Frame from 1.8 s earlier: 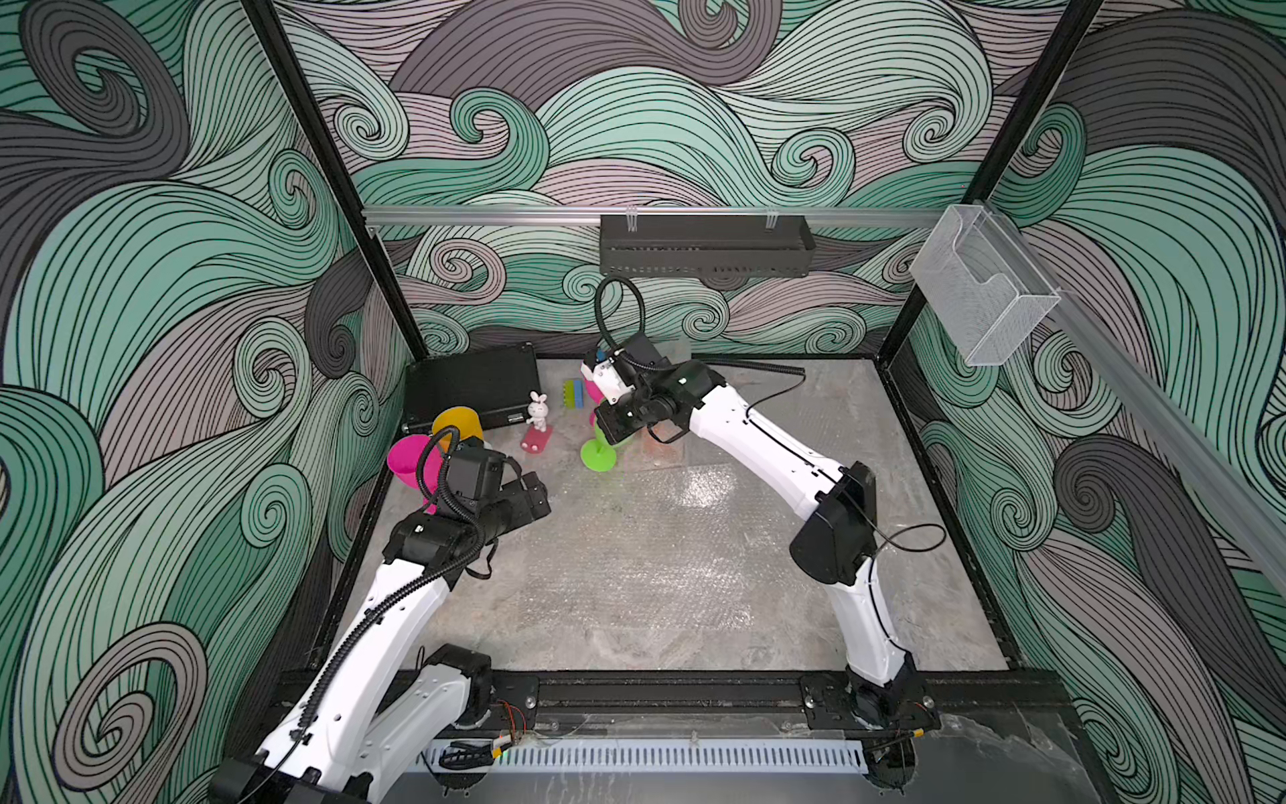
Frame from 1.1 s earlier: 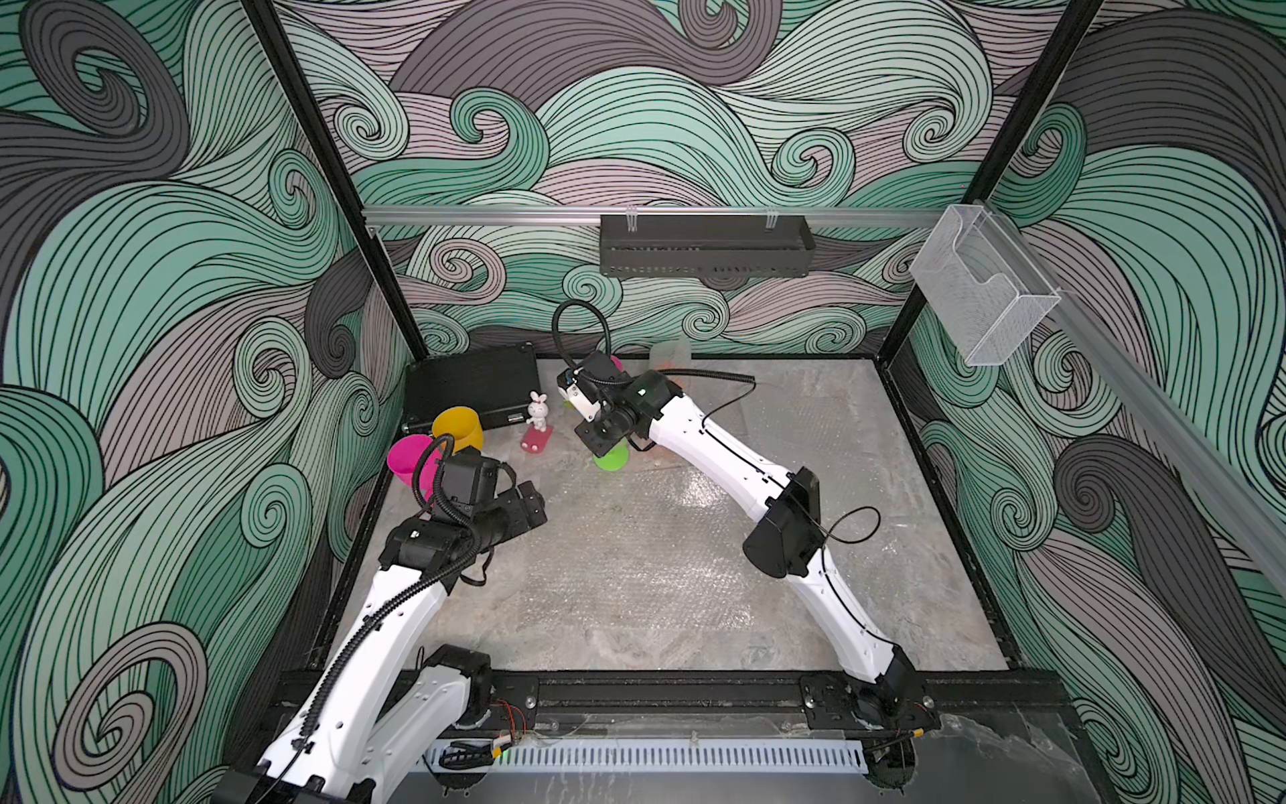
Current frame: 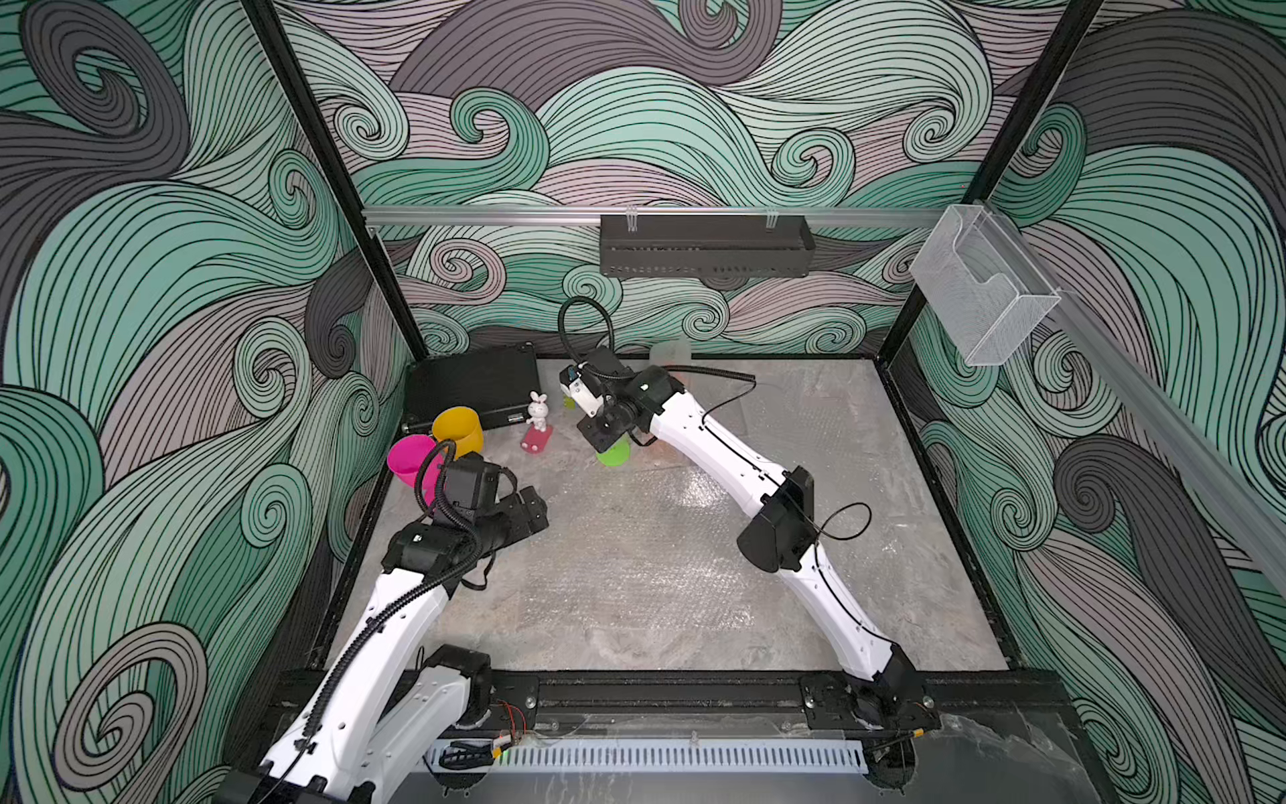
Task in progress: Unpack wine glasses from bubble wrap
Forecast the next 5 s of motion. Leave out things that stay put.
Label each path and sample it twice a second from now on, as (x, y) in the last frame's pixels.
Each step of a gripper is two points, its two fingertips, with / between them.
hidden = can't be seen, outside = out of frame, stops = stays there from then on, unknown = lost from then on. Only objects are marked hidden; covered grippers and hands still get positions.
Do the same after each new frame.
bubble wrap sheet: (635, 551) (635, 551) (635, 551) (635, 551) (635, 551) (635, 551) (635, 551) (635, 551) (645, 549) (689, 545) (760, 540)
robot's left gripper: (497, 528)/(542, 505) (497, 528)/(543, 505) (500, 529)/(545, 507) (505, 529)/(549, 507) (516, 527)/(558, 506) (525, 531)/(566, 510) (526, 531)/(566, 509) stops
robot's right gripper: (596, 430)/(597, 429) (590, 435)/(600, 427) (596, 421)/(610, 409) (618, 420)/(633, 409) (682, 460)/(698, 454) (722, 537)/(741, 535) (728, 565)/(747, 565) (727, 570)/(730, 570) (733, 560)/(734, 560) (794, 533)/(794, 534) (885, 524)/(886, 524)

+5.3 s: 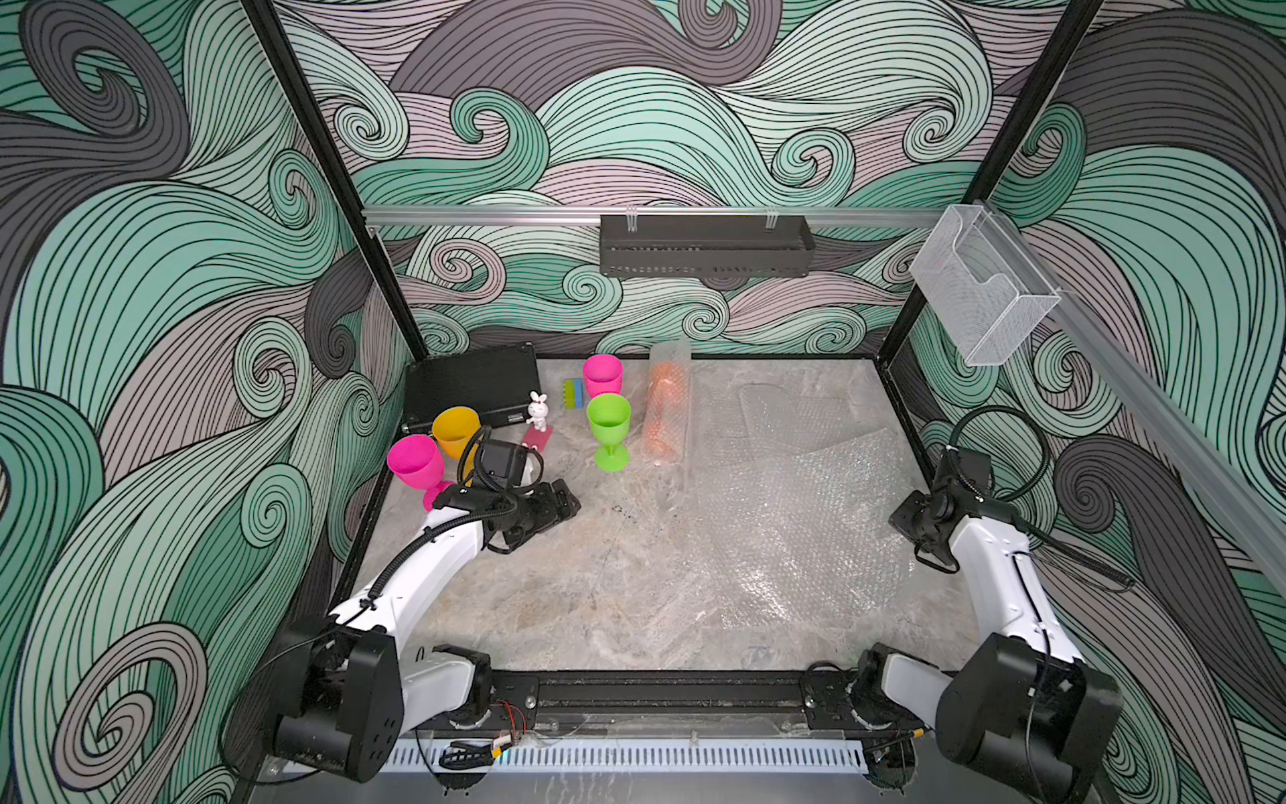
orange wine glass: (663, 408) (663, 408) (663, 408) (663, 408) (662, 408) (661, 409) (666, 410) (667, 431) (661, 466) (662, 507) (658, 515)
bubble wrap sheet: (667, 404) (667, 404) (667, 404) (667, 404) (666, 404) (665, 405) (669, 407) (670, 430) (665, 466) (666, 509) (662, 517)
robot's left gripper: (540, 527)/(577, 505) (543, 525)/(580, 503) (547, 519)/(584, 497) (552, 513)/(588, 492) (551, 515)/(587, 494) (550, 517)/(586, 496) (550, 518)/(585, 497) (549, 517)/(584, 496) (557, 526)/(589, 505) (579, 529)/(609, 509) (609, 534)/(637, 520)
robot's right gripper: (914, 532)/(915, 532) (898, 521)/(918, 537) (856, 479)/(876, 493) (703, 429)/(723, 437) (656, 412)/(678, 418) (657, 428)/(674, 429) (674, 435)/(676, 435) (685, 424)/(687, 424) (675, 492)/(676, 492) (679, 548)/(681, 548) (681, 546)/(695, 544)

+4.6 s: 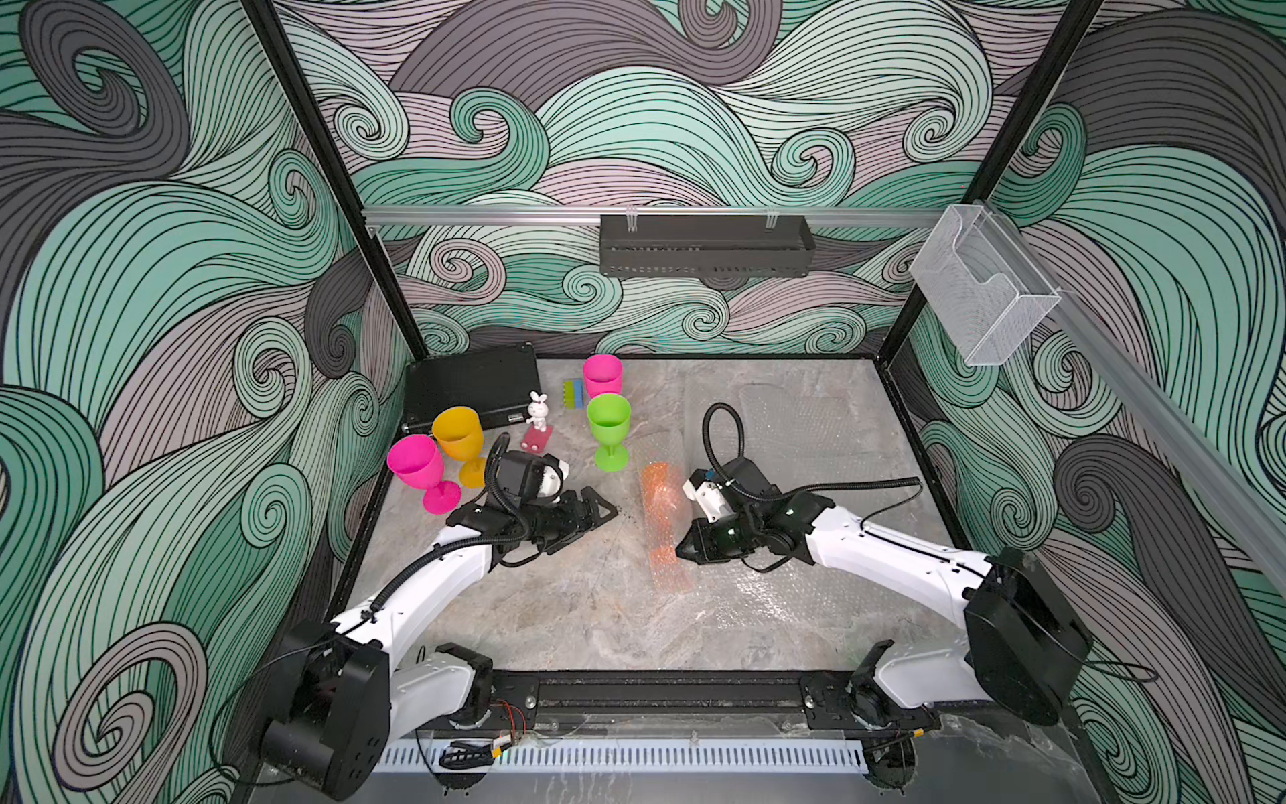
robot's left gripper: (585, 531)/(615, 513) (613, 533)/(639, 520) (609, 530)/(632, 519) (612, 534)/(634, 522) (622, 535)/(643, 522) (634, 531)/(656, 519) (648, 528)/(659, 522) (657, 520)/(657, 520) stops
robot's right gripper: (677, 553)/(681, 553) (680, 537)/(697, 534) (661, 517)/(679, 510) (663, 522)/(681, 514) (660, 527)/(676, 520) (672, 529)/(673, 529) (675, 527)/(676, 526) (667, 529)/(679, 525) (663, 522)/(678, 516) stops

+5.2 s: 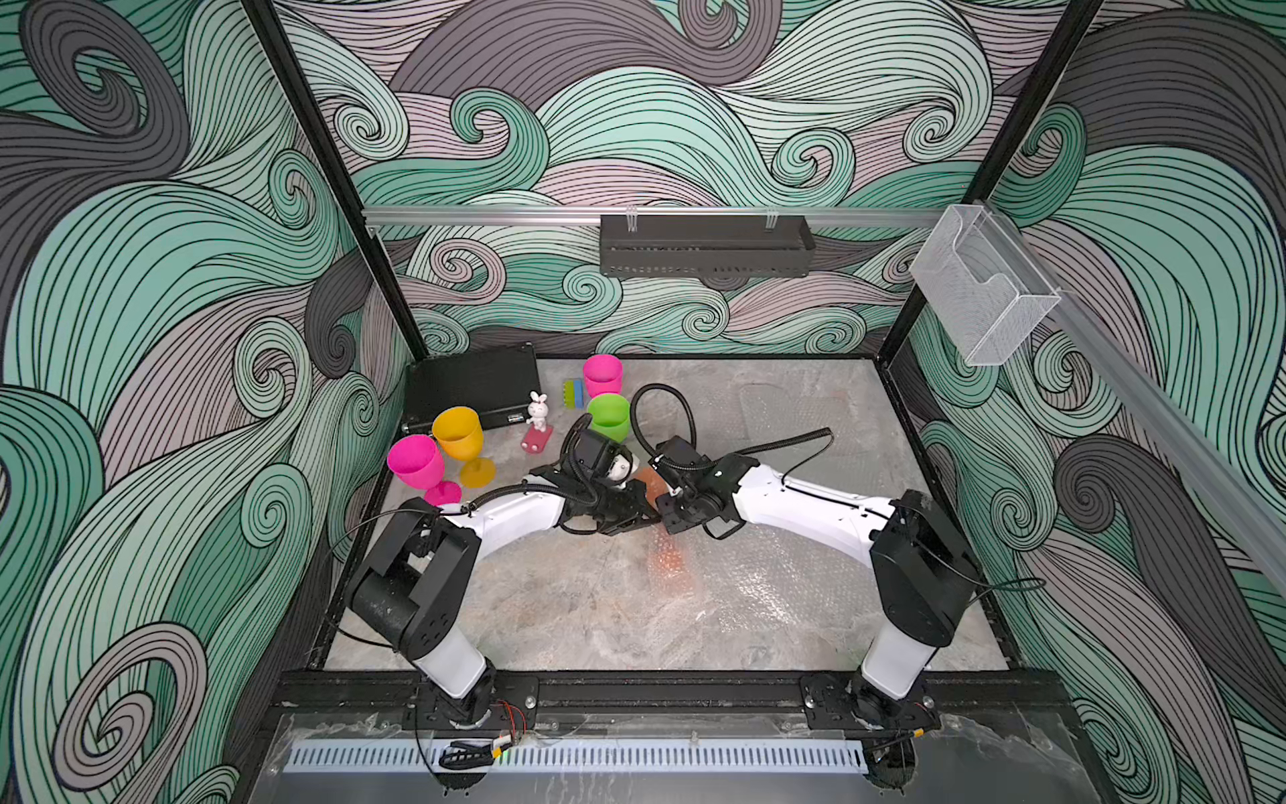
orange wine glass: (661, 519) (663, 517) (665, 516) (665, 530) (665, 537) (652, 534) (639, 534) (627, 537) stops
bubble wrap sheet: (663, 521) (667, 519) (669, 518) (669, 528) (669, 533) (662, 533) (659, 534) (658, 537) (653, 539) (651, 541) (633, 547)
robot's left gripper: (658, 521)/(659, 520) (659, 520)/(660, 520) (659, 519)/(660, 519) (657, 533)/(658, 533) (655, 539)/(656, 539) (637, 543)/(638, 543) (625, 541)/(627, 541) (594, 549)/(599, 548) (585, 534)/(609, 528) (617, 524)/(638, 515) (597, 549)/(620, 543)
robot's right gripper: (667, 516)/(683, 510) (662, 502)/(678, 497) (657, 496)/(671, 492) (656, 497)/(665, 496) (663, 494)/(665, 494) (684, 502)/(684, 502) (702, 514)/(703, 515) stops

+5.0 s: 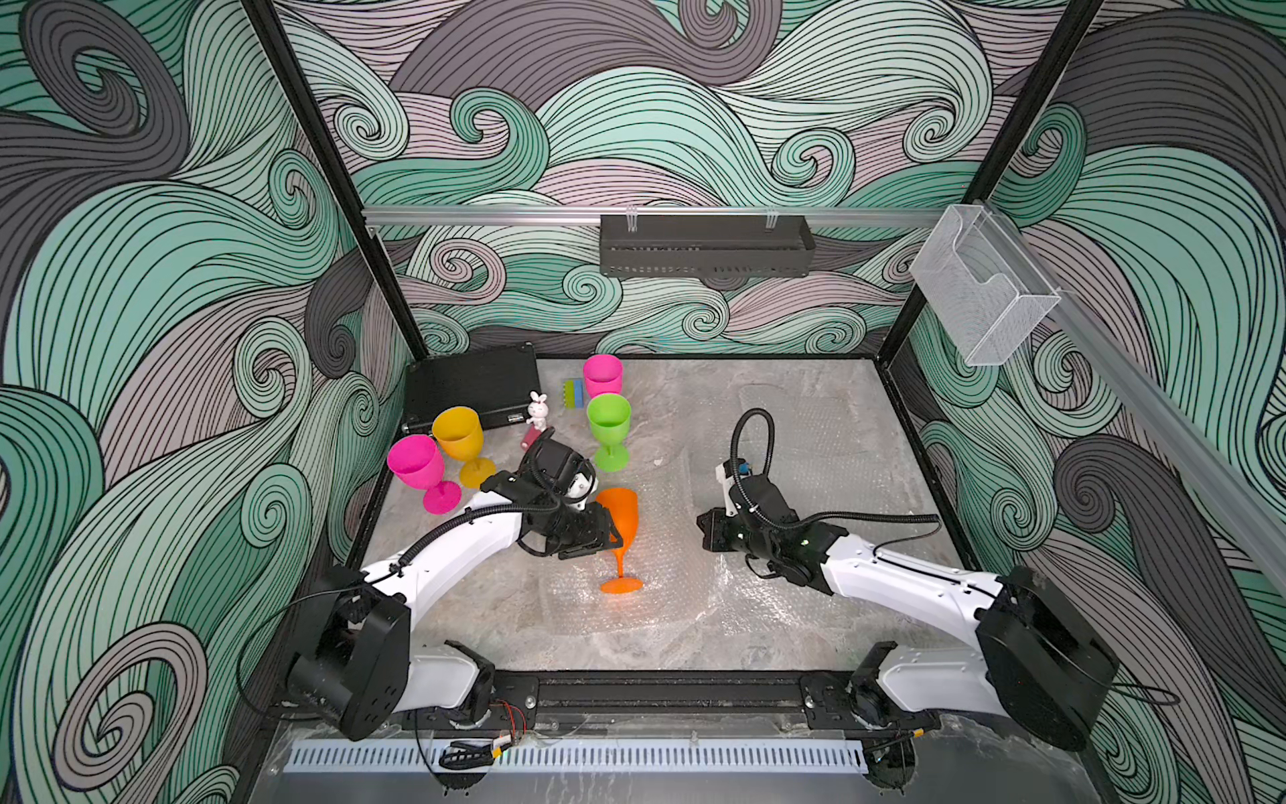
orange wine glass: (621, 537) (621, 537) (623, 536) (634, 532) (641, 526) (650, 520) (660, 514) (671, 512) (675, 509) (691, 487) (688, 432)
robot's left gripper: (597, 549)/(621, 543) (596, 556)/(619, 548) (610, 563)/(630, 554) (624, 563)/(633, 560) (631, 558)/(634, 558) (639, 544)/(642, 545) (643, 542)/(646, 544) (647, 536)/(649, 539) (647, 527)/(649, 530) (629, 504)/(661, 539) (571, 482)/(614, 492)
robot's right gripper: (698, 521)/(699, 521) (703, 521)/(721, 521) (736, 515)/(756, 516) (732, 521)/(752, 521) (725, 516)/(745, 516) (710, 471)/(729, 473) (705, 474)/(720, 480) (698, 483)/(707, 488) (700, 488)/(702, 489) (719, 477)/(720, 477) (726, 414)/(728, 415)

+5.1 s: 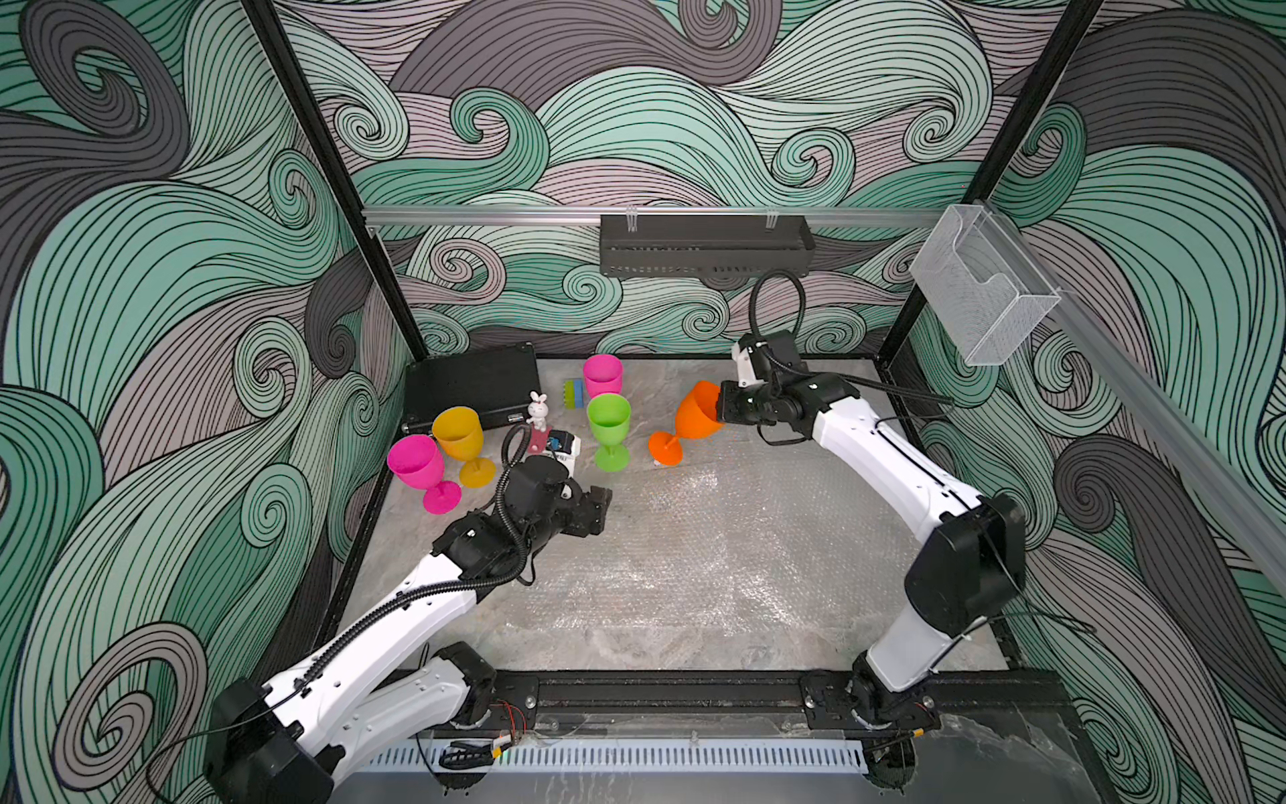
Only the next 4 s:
orange wine glass: (687, 420) (669, 403) (663, 399) stops
robot's left gripper: (566, 487)/(609, 493) (549, 506)/(589, 502) (551, 508)/(590, 504) (552, 509)/(590, 505) (552, 510)/(590, 505) (552, 511)/(591, 507) (527, 483)/(577, 481) (480, 481)/(534, 480) (484, 483)/(531, 483)
robot's right gripper: (719, 406)/(720, 406) (687, 380)/(688, 380) (684, 381)/(685, 380) (677, 378)/(678, 378) (668, 382)/(677, 380) (663, 374)/(679, 370) (712, 384)/(744, 378) (763, 465)/(816, 462) (797, 460)/(851, 463)

